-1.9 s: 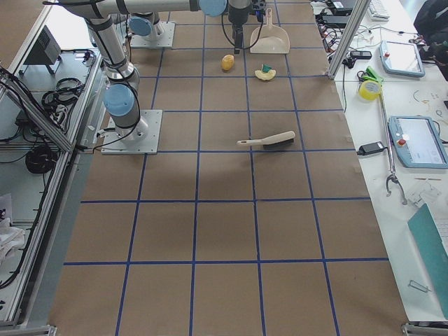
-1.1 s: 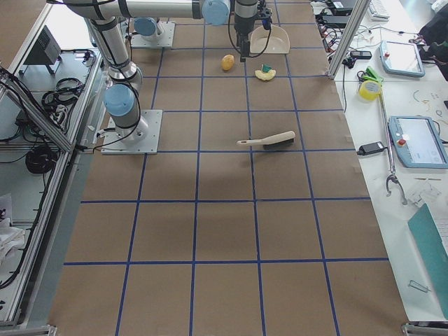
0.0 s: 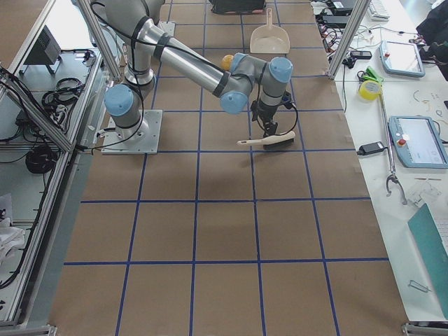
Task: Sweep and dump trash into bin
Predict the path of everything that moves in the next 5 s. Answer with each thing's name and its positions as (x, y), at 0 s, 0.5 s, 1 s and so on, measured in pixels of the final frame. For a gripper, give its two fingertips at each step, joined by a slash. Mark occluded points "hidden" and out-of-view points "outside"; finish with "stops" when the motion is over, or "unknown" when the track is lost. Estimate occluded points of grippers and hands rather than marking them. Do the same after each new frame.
beige hand brush with black bristles: (271, 141) (271, 141) (268, 133) (271, 120) (274, 108) (270, 92) (262, 80) (257, 71) (260, 61) (264, 50) (264, 45)
green and yellow sponge piece: hidden (266, 69) (266, 69) hidden hidden hidden (266, 67) (265, 63) (266, 52) (267, 42) (266, 35)
robot's left gripper: outside outside outside (253, 3)/(268, 5) (261, 10)/(275, 11) (263, 14)/(277, 15) (264, 17)/(278, 18) (265, 20)/(277, 20) (268, 20)/(273, 20) stops
robot's right gripper: (254, 121)/(264, 137) (242, 138)/(253, 150) (245, 143)/(250, 149) (249, 138)/(252, 142) (252, 110)/(254, 115) (247, 89)/(248, 92) (237, 75)/(237, 78) (235, 66)/(235, 70) (240, 53)/(240, 57) (242, 43)/(241, 47) (245, 36)/(245, 40)

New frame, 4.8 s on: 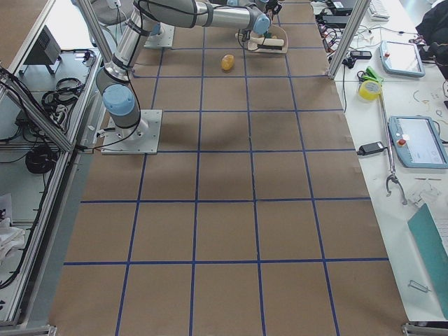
beige hand brush with black bristles: (266, 43) (260, 47) (253, 51) (234, 60) (215, 69) (215, 67) (222, 60) (231, 51) (236, 48) (247, 62) (261, 82)
beige dustpan: (269, 38) (263, 38) (257, 38) (248, 39) (239, 40) (237, 41) (237, 41) (237, 41) (237, 41) (241, 31) (248, 17)
orange-yellow potato: (227, 62) (227, 62) (227, 62) (227, 62) (227, 62) (228, 61) (228, 54) (227, 44) (226, 42) (230, 31) (237, 16)
pale yellow curved bread piece: hidden hidden (256, 41) (248, 42) (239, 44) (237, 45) (237, 44) (238, 44) (239, 42) (244, 32) (250, 19)
green and yellow sponge piece: (267, 35) (262, 35) (256, 35) (247, 37) (239, 38) (236, 39) (236, 39) (237, 39) (237, 39) (242, 28) (248, 14)
robot's left gripper: (267, 20)/(272, 20) (266, 17)/(271, 18) (256, 20)/(261, 20) (246, 21)/(251, 21) (238, 22)/(243, 22) (235, 24)/(240, 24) (235, 24)/(240, 24) (236, 23)/(241, 23) (236, 23)/(241, 23) (238, 23)/(243, 23) (247, 8)/(252, 9)
robot's right gripper: (244, 37)/(244, 41) (245, 40)/(245, 43) (230, 45)/(230, 48) (205, 57)/(204, 60) (192, 59)/(190, 62) (193, 57)/(191, 60) (202, 50)/(201, 53) (211, 41)/(210, 44) (213, 40)/(212, 43) (220, 45)/(219, 49) (237, 70)/(237, 73)

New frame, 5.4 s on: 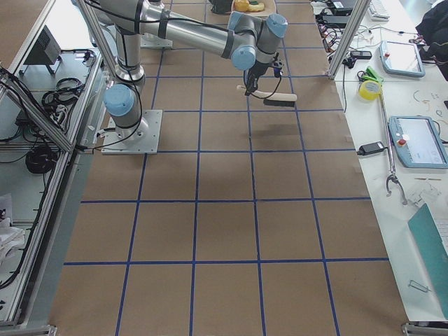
beige hand brush with black bristles: (272, 98) (274, 113) (275, 129) (277, 141) (277, 141) (276, 141) (274, 138) stops
robot's right gripper: (246, 91)/(246, 96) (250, 116)/(250, 121) (252, 131)/(253, 136) (250, 137)/(251, 141) (250, 137)/(251, 142) (251, 136)/(252, 142) (257, 122)/(259, 137) (255, 99)/(258, 115) (250, 63)/(253, 79) (239, 37)/(241, 51) (242, 35)/(245, 49)

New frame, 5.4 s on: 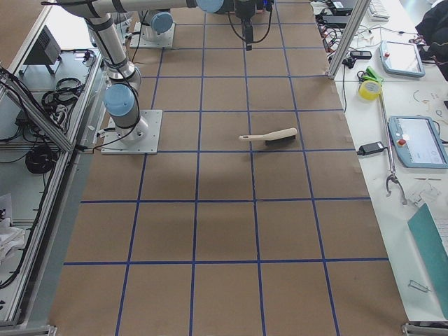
beige dustpan: hidden hidden hidden (259, 7) (260, 16) (263, 24) (267, 30) (270, 35) (269, 36) stops
robot's left gripper: outside outside outside outside outside (264, 8)/(269, 8) (264, 15)/(269, 15) (266, 21)/(271, 20) stops

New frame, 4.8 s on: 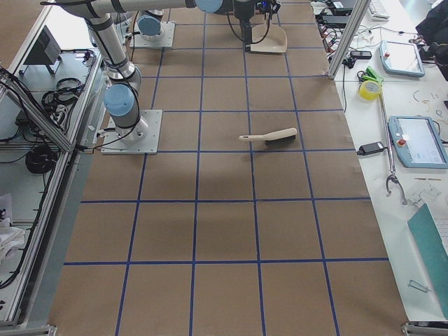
robot's left gripper: (266, 20)/(271, 20) (267, 20)/(272, 21) (268, 22)/(273, 22) (267, 20)/(276, 20) (267, 15)/(282, 14) (269, 7)/(283, 8) outside/(274, 3) outside outside outside outside

